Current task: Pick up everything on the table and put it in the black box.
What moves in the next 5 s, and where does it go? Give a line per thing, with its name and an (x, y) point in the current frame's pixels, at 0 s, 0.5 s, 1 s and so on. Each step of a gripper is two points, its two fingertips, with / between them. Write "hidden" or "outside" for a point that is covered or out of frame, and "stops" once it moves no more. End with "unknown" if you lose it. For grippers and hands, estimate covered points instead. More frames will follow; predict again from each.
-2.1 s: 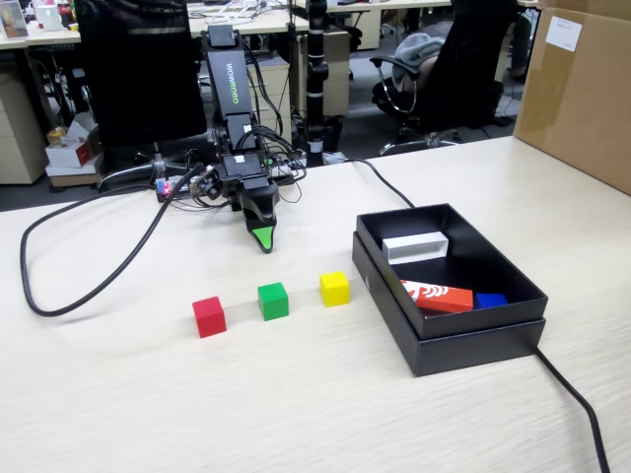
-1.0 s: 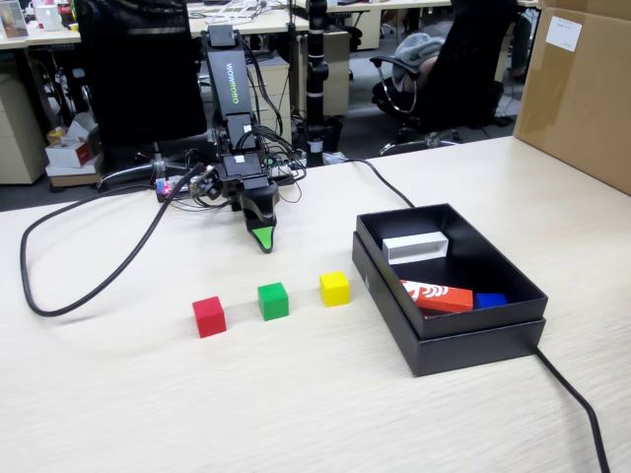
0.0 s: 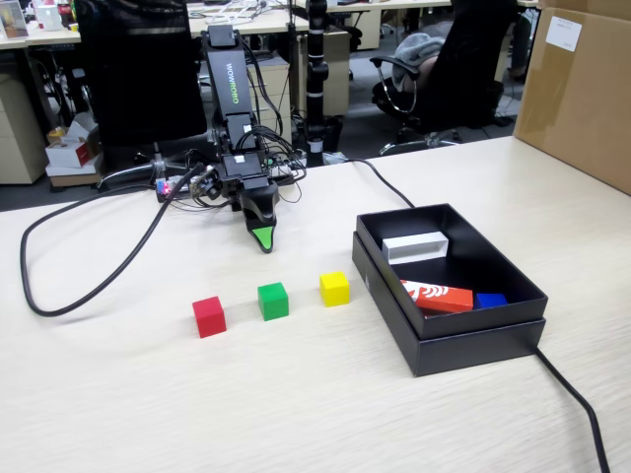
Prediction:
red cube: (209, 316) (209, 316) (209, 316) (209, 316) (209, 316) (209, 316) (209, 316) (209, 309) (208, 290) (254, 252) (372, 186)
black robot gripper: (267, 250)/(267, 245) (267, 250)/(267, 245) (262, 250)/(262, 244) (245, 243)/(241, 236) (224, 226)/(213, 227) (217, 256)/(211, 265) (211, 287)/(208, 303) (207, 300)/(206, 320) (207, 286)/(206, 305) (252, 253)/(257, 267) (364, 191)/(385, 195)

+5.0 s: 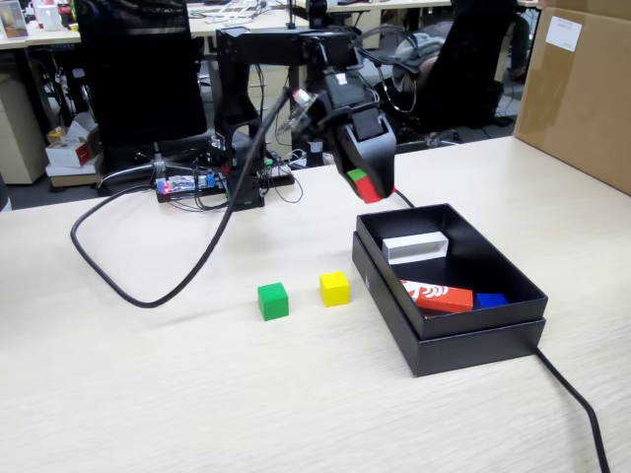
red cube: (372, 186) (407, 244) (419, 256) (430, 268) (440, 278) stops
green cube: (273, 301) (273, 301) (273, 301) (273, 301) (273, 301) (273, 301) (273, 301) (272, 298) (270, 293) (300, 243) (396, 195)
black robot gripper: (364, 191)/(385, 195) (397, 247)/(423, 255) (360, 241)/(386, 249) (323, 235)/(349, 243) (291, 235)/(316, 243) (279, 259)/(301, 268) (267, 282)/(285, 293) (263, 295)/(276, 307) (263, 300)/(270, 308) (288, 252)/(302, 258) (387, 206)/(412, 201)

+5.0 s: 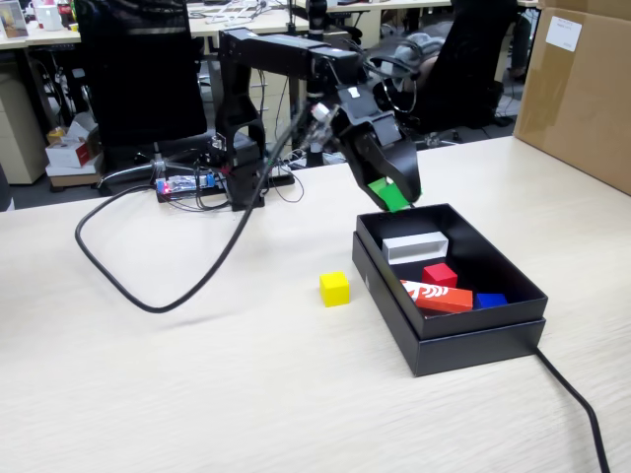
green cube: (396, 195) (408, 244) (416, 270) stops
yellow cube: (334, 289) (334, 289) (334, 289) (334, 289) (334, 289) (334, 289) (334, 289) (330, 285) (350, 231) (416, 213) (435, 245)
black robot gripper: (387, 206)/(412, 201) (398, 251)/(423, 255) (396, 259)/(426, 262) (374, 234)/(410, 231) (334, 241)/(363, 246) (320, 263)/(345, 273) (324, 279)/(351, 294) (323, 285)/(341, 298) (343, 233)/(364, 241) (408, 216)/(436, 219) (419, 236)/(448, 240)

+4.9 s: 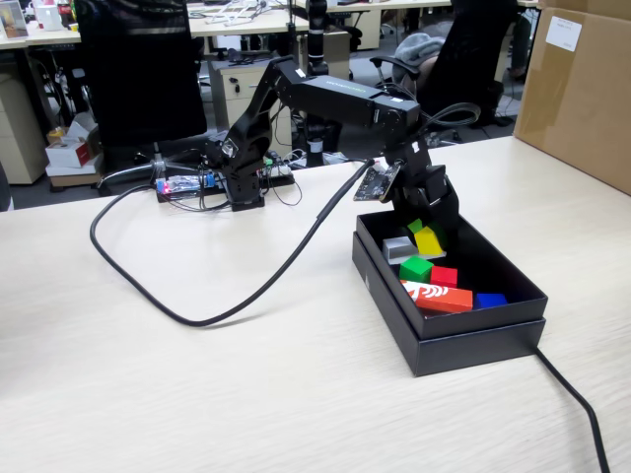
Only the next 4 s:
yellow cube: (430, 239) (455, 268) stops
black robot gripper: (421, 239)/(448, 245) (409, 223)/(448, 220) (304, 233)/(324, 233) (259, 245)/(269, 238) (261, 247)/(264, 242) (270, 246)/(270, 241) stops

